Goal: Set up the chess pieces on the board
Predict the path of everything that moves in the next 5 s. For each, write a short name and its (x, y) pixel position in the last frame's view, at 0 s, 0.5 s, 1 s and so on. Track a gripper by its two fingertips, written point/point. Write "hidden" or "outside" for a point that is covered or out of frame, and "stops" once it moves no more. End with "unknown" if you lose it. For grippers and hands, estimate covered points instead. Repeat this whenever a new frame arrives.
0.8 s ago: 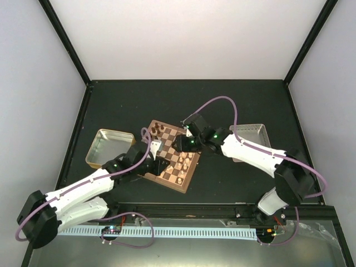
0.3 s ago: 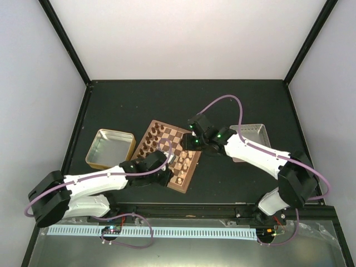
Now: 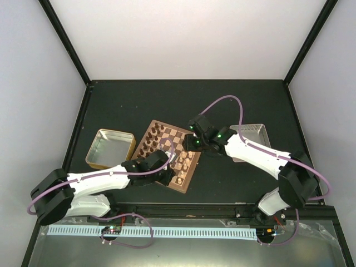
light wooden chess pawn: hidden hidden hidden (167, 164) hidden hidden hidden hidden (156, 140) (158, 137) (158, 134)
robot's left gripper: (172, 173)/(174, 174) (174, 173)/(176, 174) (174, 176)/(176, 177) (161, 173)/(172, 177) (159, 164)/(168, 167) (164, 163)/(170, 165) (168, 162)/(170, 162) (166, 145)/(169, 145) (155, 135)/(156, 133) (158, 135)/(158, 133) (158, 133)/(158, 130)
robot's right gripper: (183, 144)/(193, 144) (189, 144)/(199, 144) (189, 145)/(199, 145) (189, 146)/(198, 146) (191, 147)/(201, 147) (191, 147)/(200, 146) (192, 148)/(200, 148) (178, 156)/(188, 152) (165, 149)/(176, 139) (155, 141)/(163, 135) (156, 137)/(159, 135)

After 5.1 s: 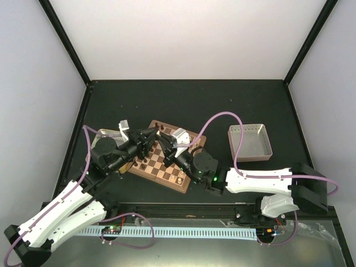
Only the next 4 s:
light wooden chess pawn: (158, 133) (161, 140) hidden hidden hidden hidden hidden hidden (176, 172)
robot's left gripper: (158, 132)/(158, 130) (152, 143)/(157, 135) (131, 152)/(143, 148) (130, 158)/(143, 156) (129, 159)/(143, 157) (129, 160)/(143, 157) (126, 158)/(144, 156) (101, 143)/(122, 145) (77, 145)/(99, 148)
robot's right gripper: (158, 135)/(159, 134) (162, 142)/(163, 141) (166, 156)/(167, 155) (173, 168)/(175, 167) (175, 172)/(176, 171) (175, 172)/(178, 170) (172, 157)/(182, 153) (226, 131)/(249, 129) (267, 132)/(293, 135)

